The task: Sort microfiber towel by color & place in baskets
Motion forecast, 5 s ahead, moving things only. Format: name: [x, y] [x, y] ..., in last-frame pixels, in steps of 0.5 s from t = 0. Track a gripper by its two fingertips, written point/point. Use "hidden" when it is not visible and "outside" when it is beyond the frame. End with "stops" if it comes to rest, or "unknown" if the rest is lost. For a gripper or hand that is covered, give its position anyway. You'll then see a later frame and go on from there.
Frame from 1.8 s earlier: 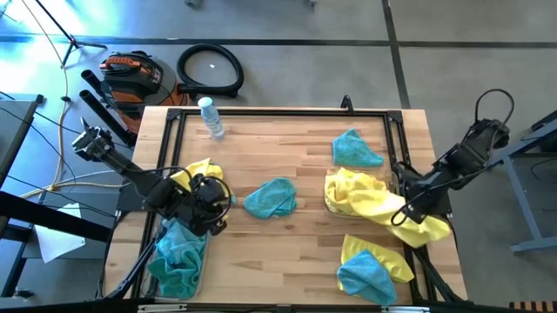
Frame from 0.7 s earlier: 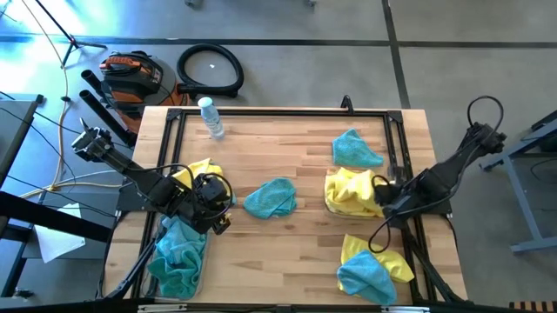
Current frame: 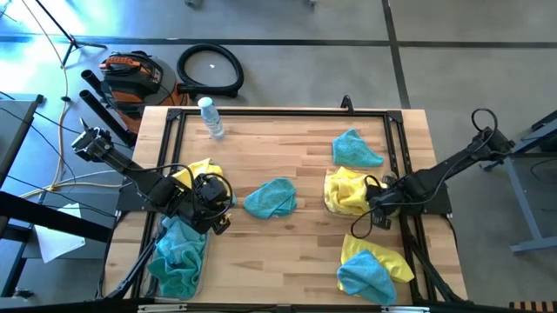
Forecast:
blue microfiber towel: [366, 277] [366, 277] [366, 277] [366, 277] [366, 277] [366, 277] [366, 277] [363, 275] [348, 266] [332, 256] [284, 214]
robot's left gripper: [230, 199]/[233, 204] [230, 199]/[233, 204] [231, 198]/[233, 204] [230, 200]/[232, 206] [219, 189]/[221, 195] [213, 176]/[215, 181] [213, 176]/[216, 181] [213, 178]/[215, 184] [213, 178]/[215, 184] [222, 179]/[223, 185] [249, 189]/[248, 204]
robot's right gripper: [374, 208]/[375, 207] [375, 210]/[377, 206] [382, 203]/[385, 197] [368, 203]/[371, 201] [357, 231]/[358, 231] [356, 252]/[356, 252] [370, 279]/[376, 277] [361, 284]/[372, 278] [361, 282]/[362, 282] [334, 254]/[334, 253] [290, 216]/[290, 216]

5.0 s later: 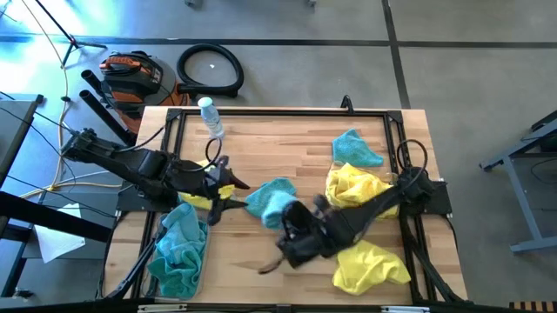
blue microfiber towel: [284, 214] [257, 207] [256, 219] [255, 218] [245, 212] [212, 217] [203, 223] [194, 230] [188, 234] [186, 237] [183, 239]
robot's left gripper: [249, 189]/[248, 204] [259, 209]/[256, 225] [258, 204]/[255, 220] [257, 209]/[256, 210] [244, 211]/[244, 212] [215, 208]/[215, 209] [195, 224]/[196, 224] [197, 224]/[197, 224] [194, 231]/[194, 232] [191, 234]/[191, 234] [192, 236]/[192, 236]
robot's right gripper: [290, 216]/[290, 216] [260, 210]/[260, 210] [251, 211]/[251, 211] [252, 214]/[253, 213] [302, 235]/[305, 232] [316, 248]/[316, 248] [322, 244]/[322, 244] [317, 246]/[317, 246] [313, 242]/[313, 242] [311, 237]/[311, 237] [310, 235]/[310, 235]

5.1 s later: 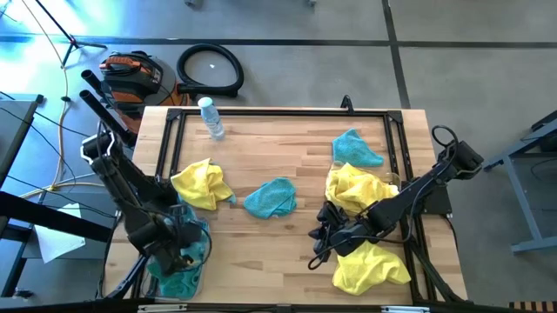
robot's left gripper: [193, 236]/[193, 236] [197, 239]/[197, 241] [194, 237]/[193, 247] [183, 237]/[182, 248] [185, 235]/[184, 246] [190, 231]/[191, 248] [182, 241]/[180, 258] [173, 233]/[173, 250] [170, 217]/[172, 233] [182, 232]/[184, 247] [184, 227]/[187, 242]

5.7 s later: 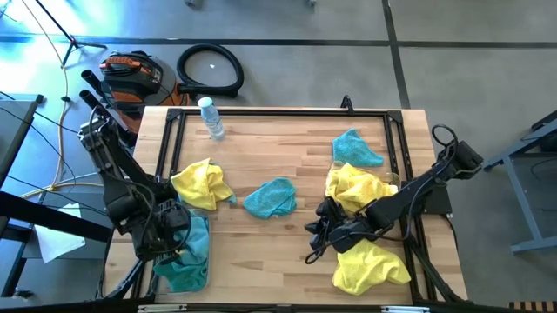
yellow microfiber towel: [201, 184] [201, 184] [201, 184] [201, 184] [201, 184] [206, 178] [232, 154] [264, 166] [275, 160] [292, 165] [320, 174]
robot's left gripper: [188, 230]/[189, 246] [196, 221]/[198, 237] [201, 197]/[205, 212] [194, 176]/[201, 185] [201, 173]/[211, 177] [204, 173]/[205, 174] [226, 137]/[226, 137] [265, 154]/[265, 154] [285, 146]/[285, 146] [282, 149]/[284, 152] [259, 157]/[262, 163]
robot's right gripper: [306, 228]/[306, 228] [302, 218]/[302, 218] [297, 208]/[297, 208] [303, 196]/[303, 196] [309, 190]/[309, 190] [310, 182]/[310, 182] [300, 168]/[303, 163] [272, 161]/[278, 141] [278, 162]/[283, 144] [288, 159]/[289, 156] [348, 168]/[348, 168]

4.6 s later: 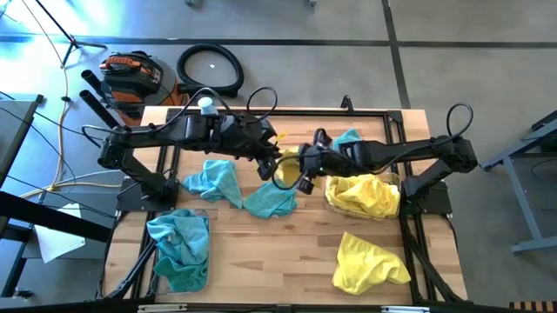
yellow microfiber towel: [296, 167] [326, 176] [350, 185] stops
robot's left gripper: [278, 150]/[281, 154] [256, 158]/[258, 164] [231, 162]/[234, 167] [223, 160]/[225, 164] [223, 160]/[225, 164] [223, 160]/[225, 164] [223, 162]/[226, 166] stops
robot's right gripper: [295, 163]/[296, 160] [359, 171]/[360, 170] [353, 188]/[353, 188] [345, 193]/[347, 192] [344, 190]/[353, 185] [348, 183]/[359, 180] [354, 183]/[364, 180] [352, 183]/[363, 181] [350, 187]/[368, 182] [363, 184]/[382, 181] [358, 183]/[377, 181]

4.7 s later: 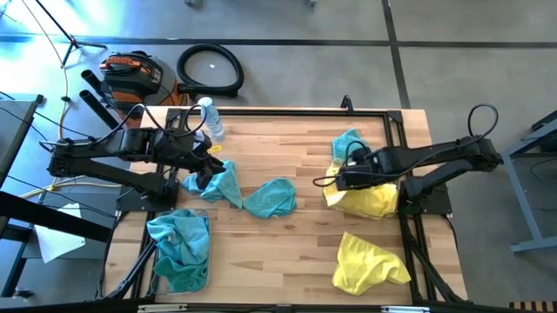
robot's left gripper: [224, 165]/[226, 169] [224, 165]/[226, 169] [224, 165]/[226, 169] [226, 165]/[228, 169] [227, 165]/[229, 169] [227, 165]/[229, 170] [226, 166]/[227, 172] [213, 163]/[217, 167] [220, 168]/[224, 172] [218, 178]/[222, 180] [225, 175]/[226, 175]
robot's right gripper: [346, 181]/[364, 178] [358, 173]/[377, 172] [350, 183]/[368, 182] [349, 195]/[366, 198] [351, 192]/[368, 195] [359, 182]/[378, 181] [320, 184]/[333, 174] [313, 179]/[326, 168] [314, 177]/[327, 166] [321, 178]/[333, 166] [321, 178]/[334, 166]

